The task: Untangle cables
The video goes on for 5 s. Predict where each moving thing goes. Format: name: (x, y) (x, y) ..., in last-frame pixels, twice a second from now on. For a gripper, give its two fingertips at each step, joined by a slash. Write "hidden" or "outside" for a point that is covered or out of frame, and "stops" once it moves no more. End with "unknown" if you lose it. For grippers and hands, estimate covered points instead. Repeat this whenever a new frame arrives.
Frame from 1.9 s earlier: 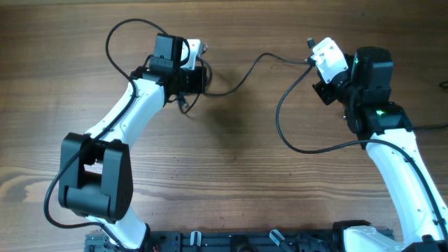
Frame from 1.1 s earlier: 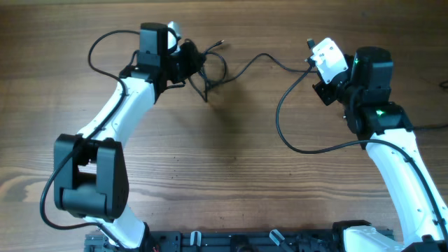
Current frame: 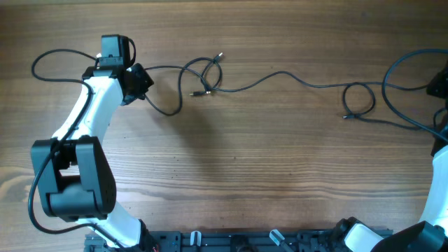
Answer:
short black cable: (183, 83) (193, 89) (199, 93) (192, 93) (190, 93) stops
long black cable: (315, 80) (334, 81) (353, 81) (368, 77) (374, 76) stops
robot's left gripper: (142, 87)/(142, 87) (126, 93)/(126, 92) (162, 88)/(180, 86) (157, 96)/(183, 92) stops
robot's right gripper: outside (447, 56)/(447, 57) outside outside outside (307, 55)/(326, 48) (224, 115)/(239, 97) (209, 123)/(225, 100) (209, 123)/(225, 100) (209, 123)/(225, 100) (207, 120)/(220, 92)

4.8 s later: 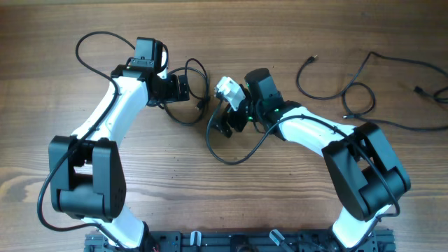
short black cable: (187, 92) (186, 92) (185, 92) (185, 92) (185, 92) (184, 95) (224, 82) (293, 58) (373, 43) (392, 52) (385, 55)
robot's left gripper: (155, 96)/(186, 92) (151, 95)/(182, 91) (121, 100)/(152, 93) stops
robot's right gripper: (209, 122)/(224, 98) (198, 117)/(211, 88) (196, 111)/(210, 83) (195, 108)/(204, 88) (192, 105)/(201, 87) (189, 118)/(191, 107) (208, 94)/(208, 94) (313, 25)/(313, 25) (445, 20)/(445, 20) (446, 46)/outside (388, 40)/(421, 41)

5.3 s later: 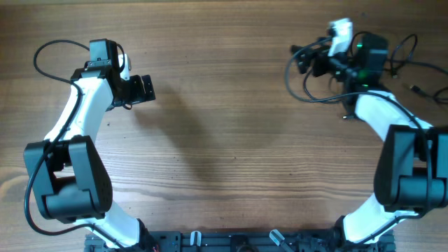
robot's left gripper: (121, 100)/(152, 93) (121, 100)/(152, 93) (121, 100)/(152, 93) (142, 67)/(181, 70) (146, 64)/(187, 73) (127, 99)/(170, 113) (132, 126)/(170, 136) (135, 130)/(171, 139) (130, 132)/(165, 136) stops
robot's right gripper: (291, 49)/(315, 40) (260, 73)/(282, 67) (260, 73)/(282, 67) (260, 73)/(282, 67) (260, 73)/(282, 67) (260, 73)/(282, 67) (260, 73)/(282, 67) (260, 73)/(282, 67) (260, 73)/(282, 67) (260, 73)/(282, 67) (263, 71)/(286, 66)

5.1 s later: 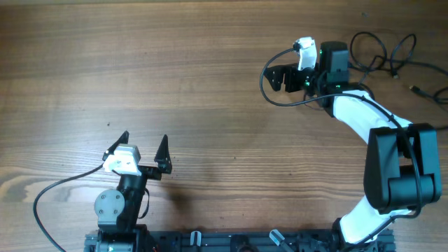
robot's right gripper: (265, 72)/(290, 68) (278, 95)/(305, 89) (287, 133)/(317, 121) (295, 141)/(329, 126) (311, 133)/(349, 125) (321, 130)/(360, 126) stops

